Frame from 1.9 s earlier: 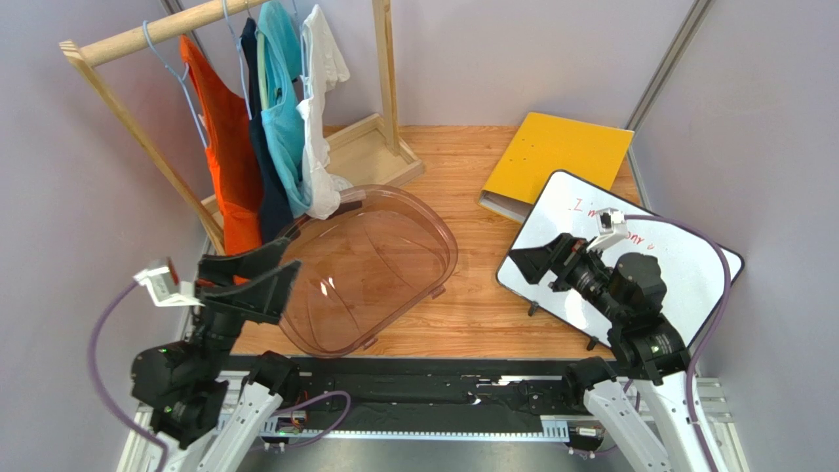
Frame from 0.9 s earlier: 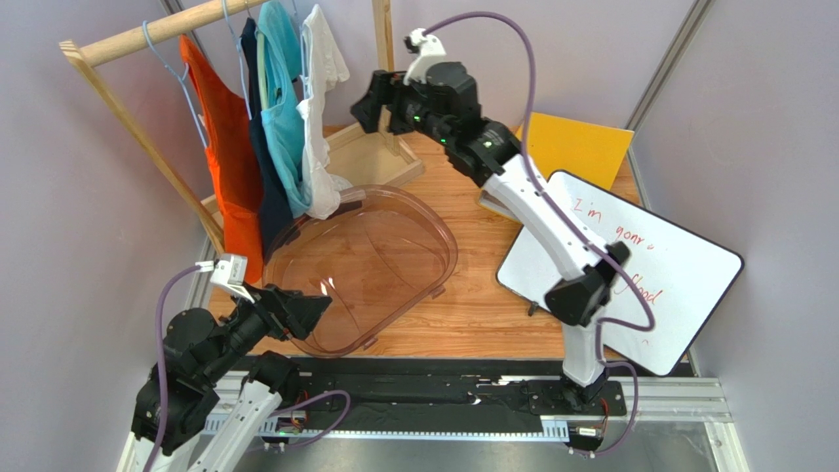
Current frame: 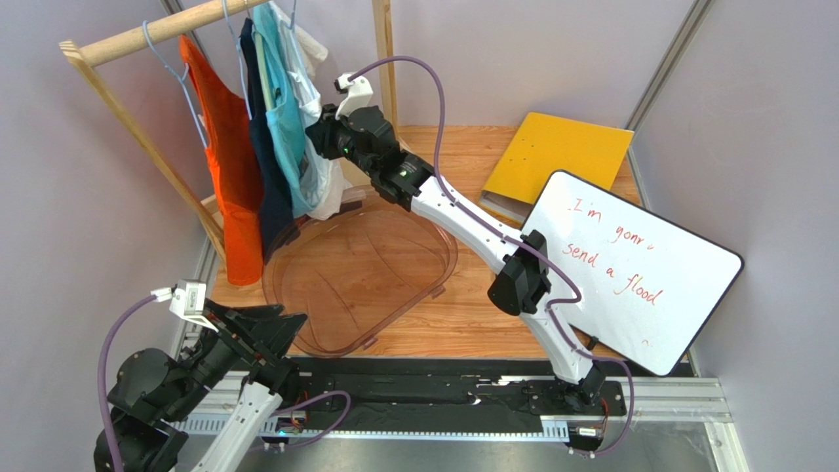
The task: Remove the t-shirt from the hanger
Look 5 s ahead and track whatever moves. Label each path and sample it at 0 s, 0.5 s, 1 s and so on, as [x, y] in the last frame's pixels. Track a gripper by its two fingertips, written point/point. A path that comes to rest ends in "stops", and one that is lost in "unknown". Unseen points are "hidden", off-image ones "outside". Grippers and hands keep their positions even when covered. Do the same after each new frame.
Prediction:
white printed t-shirt: [311, 115] [321, 113] [351, 127] [406, 132] [482, 130] [475, 166] [481, 184] [485, 196] [479, 194] [485, 197] [498, 201]
light blue wire hanger: [298, 52] [296, 52] [332, 55] [413, 56] [517, 41] [462, 87] [472, 105] [482, 107] [485, 105] [488, 101] [499, 103]
robot's left gripper: [283, 304]/[305, 311] [283, 304]/[305, 311] [297, 304]/[317, 312] [332, 248]/[348, 258] [402, 181]/[412, 186] [450, 129]/[469, 129] [469, 102]/[488, 97] [493, 93]/[493, 93] [497, 90]/[497, 90] [500, 82]/[500, 82] [498, 70]/[498, 70]
robot's right gripper: [310, 129]/[315, 128] [325, 110]/[325, 110] [368, 103]/[368, 103] [431, 124]/[431, 124] [537, 87]/[537, 87] [503, 133]/[503, 133] [511, 150]/[511, 150] [510, 179]/[516, 177] [499, 228]/[532, 218] [515, 239]/[516, 239] [557, 264]/[557, 264]

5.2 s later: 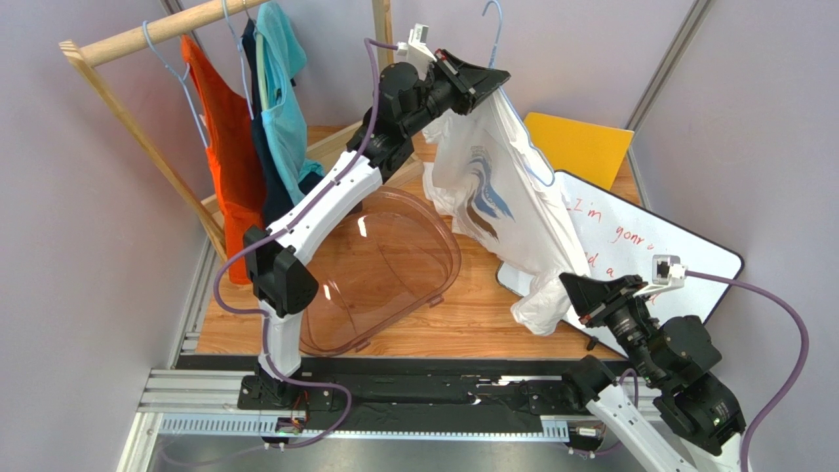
white printed t-shirt: [505, 203] [491, 201] [468, 204] [463, 200] [464, 197] [464, 184] [466, 187] [467, 190] [470, 189] [463, 157] [472, 147]
light blue wire hanger: [505, 105] [504, 110] [498, 126] [500, 131] [504, 131] [511, 134] [512, 138] [521, 148] [544, 168] [617, 217] [633, 219]
robot's left gripper: [504, 71]/[504, 71] [508, 75]/[508, 75] [501, 91]/[501, 91] [515, 108]/[515, 108] [524, 113]/[524, 113] [492, 121]/[506, 122] [460, 111]/[489, 120] [473, 122]/[480, 125] [473, 110]/[473, 110] [461, 63]/[461, 63] [497, 16]/[497, 16]
robot's right gripper: [563, 275]/[563, 275] [532, 256]/[532, 256] [529, 236]/[568, 241] [505, 219]/[533, 210] [510, 206]/[510, 206] [519, 212]/[519, 212] [523, 219]/[523, 219] [526, 230]/[526, 230] [546, 255]/[546, 255] [603, 300]/[603, 300] [616, 301]/[616, 301]

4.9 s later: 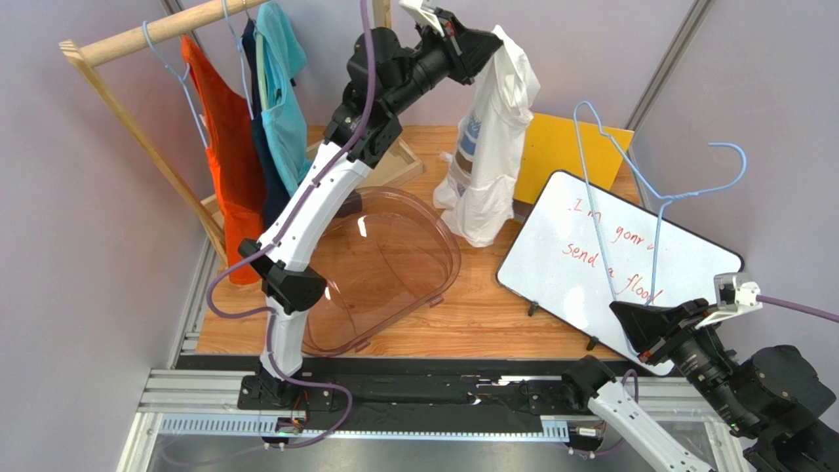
white printed t-shirt: [489, 146] [421, 152] [376, 187] [394, 215] [391, 251] [372, 278] stops
light blue wire hanger: [636, 220] [626, 215] [607, 209] [594, 204] [579, 198] [562, 195] [533, 186] [424, 162] [358, 52] [353, 35] [338, 36]
robot's left gripper: [501, 35]/[501, 35] outside [369, 23]/[369, 23] [398, 106]/[398, 106] [332, 218]/[332, 218] [389, 247]/[389, 247] [355, 243]/[383, 245] [298, 269]/[323, 271] [291, 286]/[313, 288] [286, 281]/[306, 286] [296, 269]/[313, 276]
robot's right gripper: [615, 302]/[615, 302] [611, 296]/[611, 296] [592, 288]/[592, 288] [586, 284]/[586, 284] [571, 277]/[571, 277] [565, 278]/[565, 278] [540, 268]/[540, 268] [446, 217]/[446, 217] [384, 124]/[384, 124] [374, 98]/[374, 98] [356, 98]/[356, 98]

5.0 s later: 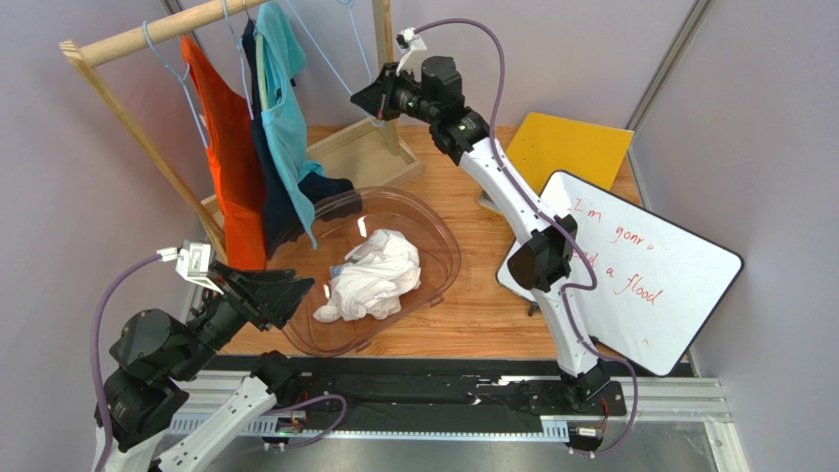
light blue wire hanger: [338, 35] [333, 38] [331, 39] [334, 35] [342, 42] [353, 43] [357, 41] stops
robot's left gripper: [296, 269]/[314, 276] [296, 268]/[312, 274] [306, 155]/[335, 152] [350, 61]/[374, 53] [365, 54]/[370, 52] [368, 40]/[368, 40] [373, 43]/[373, 43] [358, 65]/[371, 41] [332, 69]/[349, 57] [251, 72]/[283, 67] [255, 97]/[284, 93]
robot's right gripper: [356, 97]/[356, 97] [350, 98]/[350, 98] [347, 99]/[347, 99] [351, 94]/[351, 94] [356, 107]/[356, 107] [377, 116]/[395, 111] [423, 147]/[464, 144] [446, 185]/[489, 172] [424, 185]/[466, 169] [414, 212]/[450, 190] [414, 213]/[448, 192]

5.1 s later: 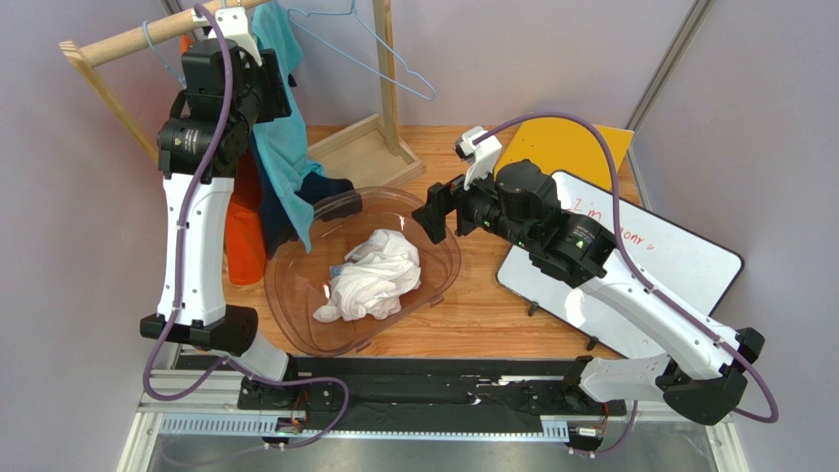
turquoise t-shirt: [281, 115] [281, 115] [283, 115] [283, 115] [285, 115] [280, 124] [278, 153] [342, 199] [356, 218] stops
pale green plastic hanger: hidden hidden [265, 63] [265, 63] [266, 63] [258, 67] [259, 95] [340, 147] [374, 173] [379, 176] [380, 178]
robot's left gripper: [253, 97]/[281, 93] [250, 84]/[274, 80] [243, 77]/[266, 73] [254, 85]/[268, 82] [266, 90]/[269, 90] [257, 81]/[260, 80] [256, 126]/[259, 126] [324, 178]/[326, 178] [370, 198]/[372, 198] stops
robot's right gripper: [413, 213]/[448, 192] [413, 215]/[448, 193] [413, 215]/[447, 193] [413, 215]/[447, 193] [413, 215]/[447, 193] [413, 215]/[447, 193] [414, 214]/[448, 192] [421, 203]/[457, 184] [388, 156]/[421, 139] [387, 147]/[404, 138] [395, 140]/[396, 139]

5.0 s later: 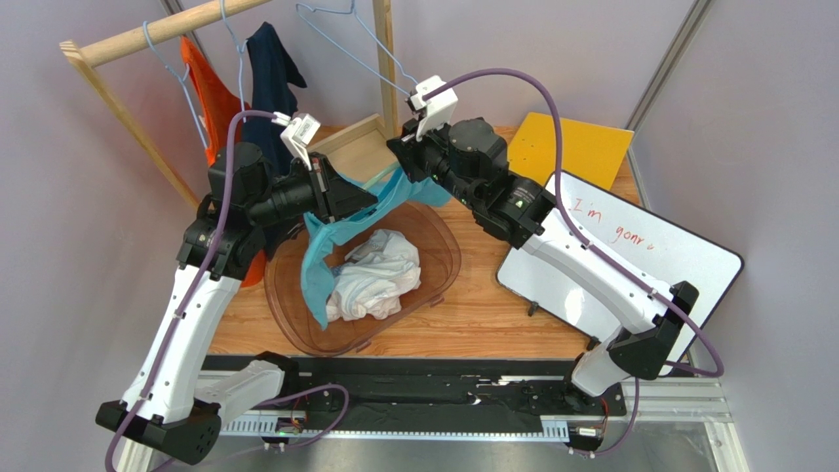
turquoise t-shirt: [358, 218] [367, 211] [399, 198] [410, 199] [419, 203] [395, 216] [363, 227] [358, 233] [324, 210] [325, 224] [345, 191]
pale green plastic hanger: [380, 178] [381, 178] [394, 169] [404, 166] [439, 156] [422, 163] [394, 202] [433, 210] [445, 212] [449, 213] [452, 216]
robot's left gripper: [375, 197]/[377, 198] [339, 196]/[363, 210] [330, 228]/[355, 238] [328, 225]/[328, 225] [275, 230]/[275, 230] [312, 228]/[312, 228] [343, 217]/[343, 217] [331, 216]/[331, 216] [266, 118]/[266, 118] [283, 81]/[283, 81] [311, 41]/[311, 41]
robot's right gripper: [395, 140]/[395, 139] [425, 134]/[425, 133] [468, 116]/[469, 116] [484, 119]/[484, 119] [521, 131]/[521, 131] [477, 127]/[477, 127] [393, 147]/[393, 147] [453, 128]/[453, 128] [498, 141]/[498, 141] [494, 148]/[494, 148] [502, 148]/[502, 148]

